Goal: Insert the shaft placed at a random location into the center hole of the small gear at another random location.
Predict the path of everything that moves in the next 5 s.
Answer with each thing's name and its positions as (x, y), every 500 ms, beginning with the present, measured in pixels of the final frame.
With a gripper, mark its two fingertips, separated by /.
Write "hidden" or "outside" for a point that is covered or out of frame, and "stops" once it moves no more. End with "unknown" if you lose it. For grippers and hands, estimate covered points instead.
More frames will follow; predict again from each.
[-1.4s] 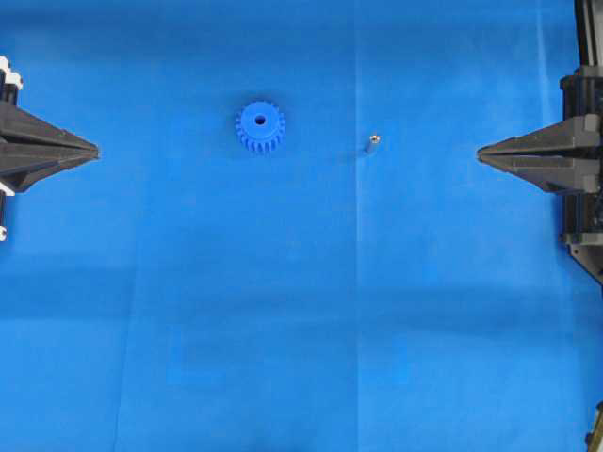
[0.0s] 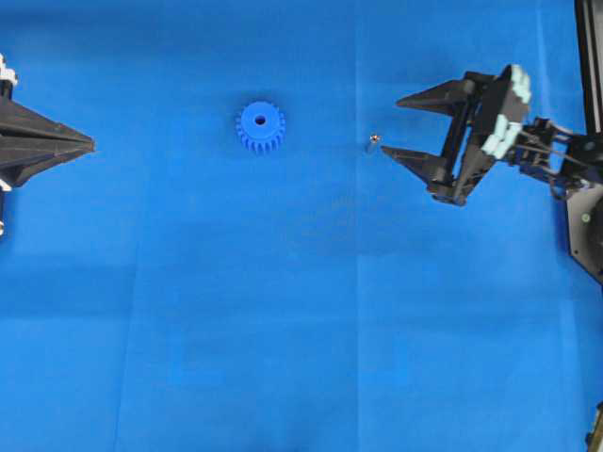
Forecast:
small metal shaft: (372, 143) (372, 143) (372, 143) (374, 142) (367, 134) (360, 125) (281, 109) (258, 95) (258, 103) (258, 105) (255, 91)
robot's right gripper: (387, 147)/(404, 103) (363, 152)/(381, 113) (367, 142)/(370, 135) (369, 139)/(371, 135) (377, 128)/(378, 123) (354, 123)/(355, 119) (270, 104)/(271, 100) (246, 90)/(248, 86) (248, 99)/(250, 94) (247, 100)/(249, 96) (244, 85)/(246, 80)

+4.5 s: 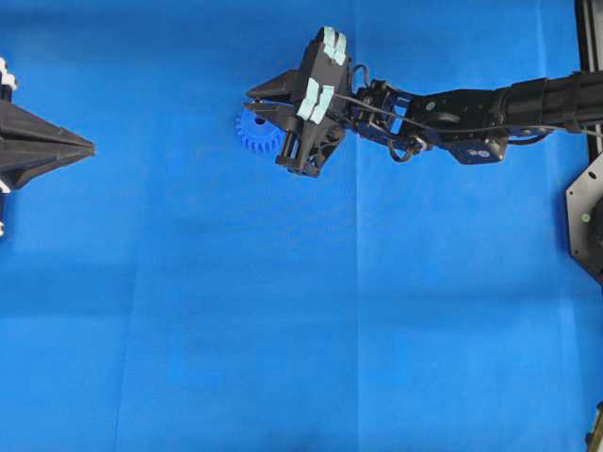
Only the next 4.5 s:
small metal shaft: (258, 105) (254, 90) (256, 97) (256, 96) (256, 94) (257, 103) (258, 111) (259, 117) stops
robot's right gripper: (247, 100)/(249, 95) (244, 85)/(246, 80) (246, 94)/(248, 89) (248, 96)/(250, 91) (245, 88)/(247, 83) (246, 100)/(248, 95) (246, 104)/(248, 100) (250, 112)/(252, 108) (249, 112)/(252, 108) (237, 132)/(261, 87)

